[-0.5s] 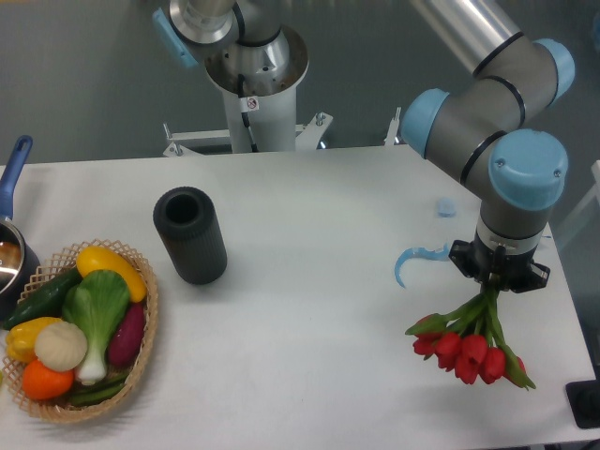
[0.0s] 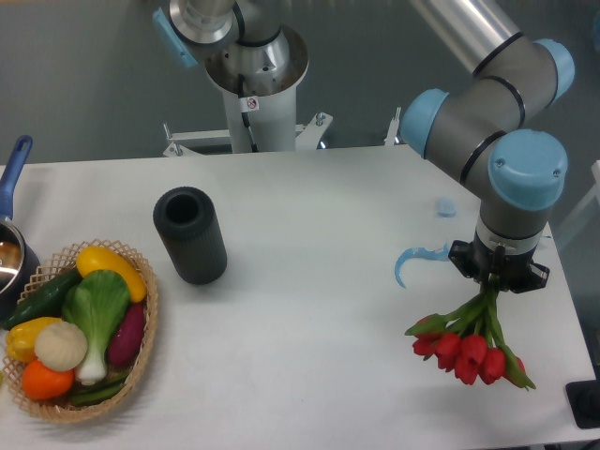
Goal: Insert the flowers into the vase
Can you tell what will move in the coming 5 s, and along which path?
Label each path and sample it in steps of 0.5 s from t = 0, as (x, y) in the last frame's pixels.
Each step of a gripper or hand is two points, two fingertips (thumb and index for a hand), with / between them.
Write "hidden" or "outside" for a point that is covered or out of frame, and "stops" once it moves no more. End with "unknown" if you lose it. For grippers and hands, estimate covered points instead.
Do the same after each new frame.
red tulip bouquet: (472, 341) (448, 362) (424, 383) (366, 357) (274, 283) (206, 207) (145, 131) (120, 101) (106, 88) (92, 101) (86, 114)
gripper: (490, 291)/(487, 290) (491, 302)/(488, 301) (465, 343)/(462, 342) (375, 356)/(371, 355) (282, 311)/(279, 308) (213, 236)/(210, 233) (167, 180)/(163, 176) (143, 149)/(141, 146) (135, 144)/(133, 142) (118, 156)/(116, 153) (111, 162)/(110, 159)

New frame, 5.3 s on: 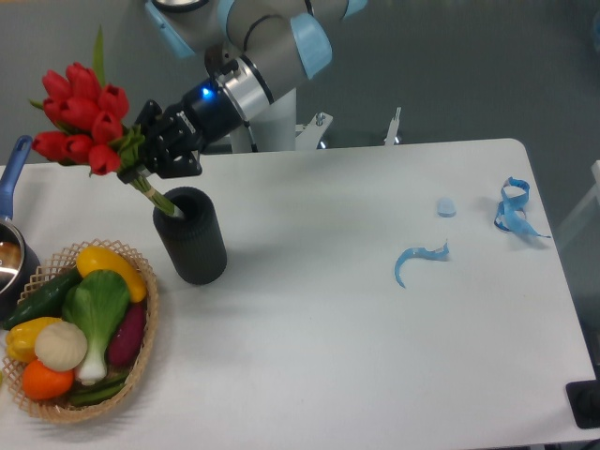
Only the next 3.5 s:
red tulip bouquet: (93, 131) (111, 153) (132, 179) (146, 188) stops
black cylindrical vase: (190, 235) (186, 241) (182, 249) stops
human hand: outside outside outside outside outside outside (166, 315)/(229, 301) (165, 288)/(231, 266)
gripper: (119, 177)/(118, 174) (137, 193)/(135, 189) (153, 214)/(139, 190) (171, 219)/(147, 182) (206, 221)/(174, 184) (303, 209)/(258, 182) (444, 183)/(384, 169) (527, 202)/(471, 191)

